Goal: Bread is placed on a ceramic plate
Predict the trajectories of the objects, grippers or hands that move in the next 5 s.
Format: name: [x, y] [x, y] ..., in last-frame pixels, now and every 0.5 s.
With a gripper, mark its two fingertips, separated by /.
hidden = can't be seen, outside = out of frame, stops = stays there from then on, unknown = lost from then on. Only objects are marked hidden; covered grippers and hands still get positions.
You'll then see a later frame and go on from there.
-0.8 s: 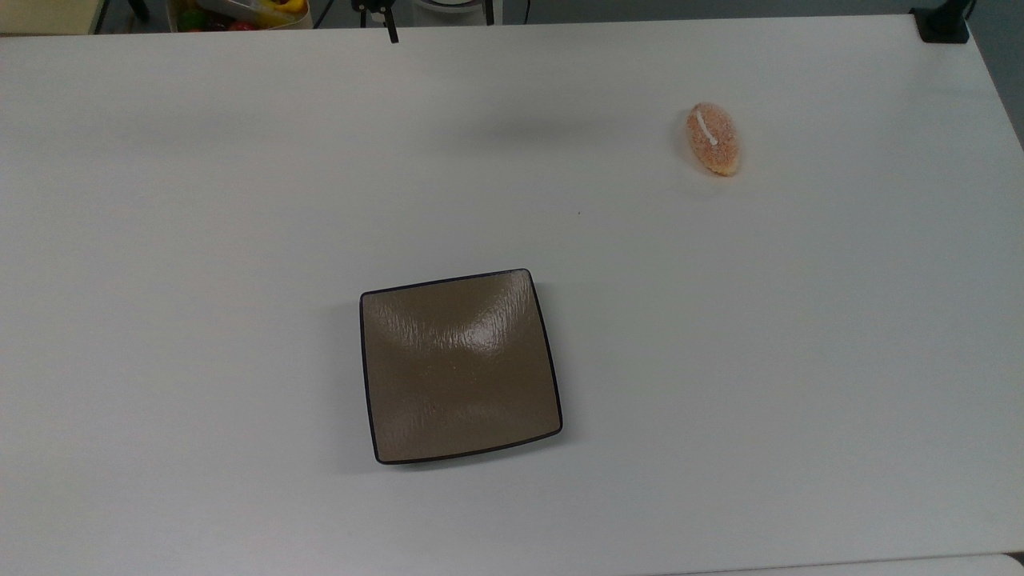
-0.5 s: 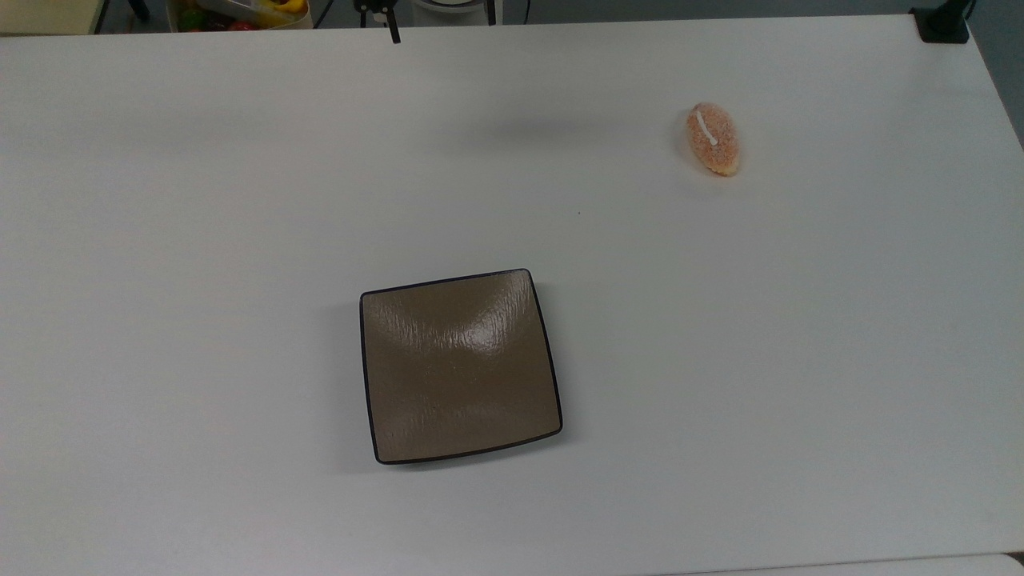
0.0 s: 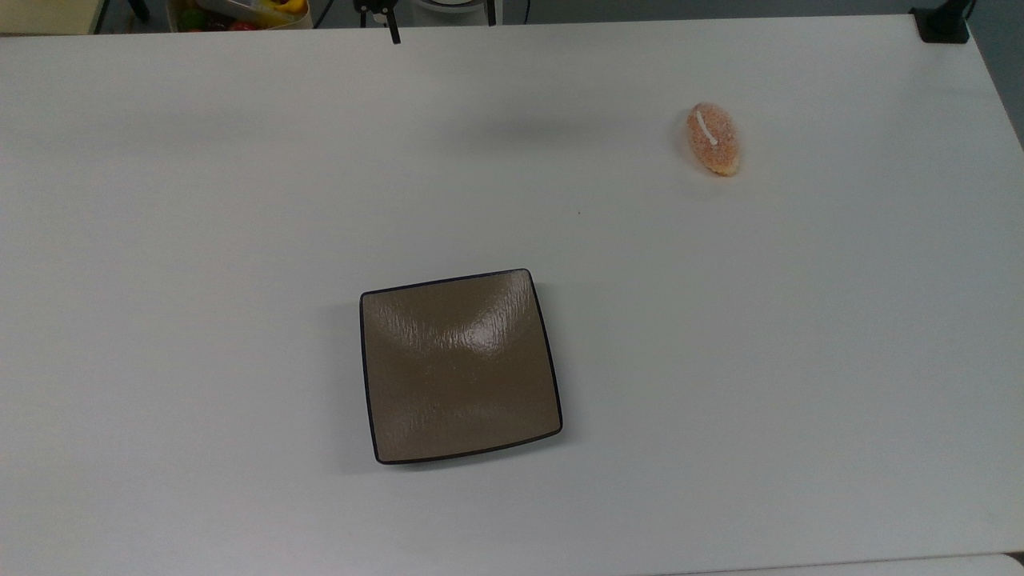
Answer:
black two-finger gripper: [397, 42]/[493, 24] [433, 26]/[524, 9] [456, 16]/[544, 0] outside outside outside [708, 72]/[776, 44] [699, 110]/[762, 85] [689, 128]/[751, 106] [685, 136]/[745, 116] [695, 139]/[732, 124]

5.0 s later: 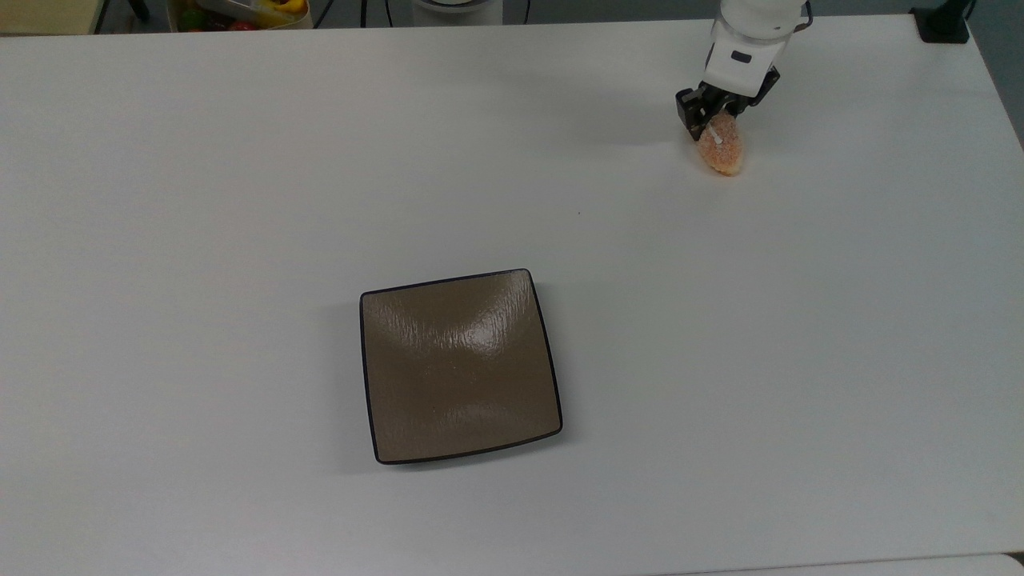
oval sesame bread roll: [718, 139] [721, 141] [706, 122] [631, 115] [535, 155] [475, 259] [445, 334] [443, 366] stops
black two-finger gripper: [696, 139]/[731, 125] [703, 138]/[727, 126] [688, 117]/[712, 104] [610, 103]/[639, 94] [515, 139]/[544, 130] [456, 242]/[485, 234] [428, 317]/[456, 310] [416, 352]/[465, 342] [397, 362]/[480, 346] [374, 242]/[470, 236] [346, 72]/[451, 76]

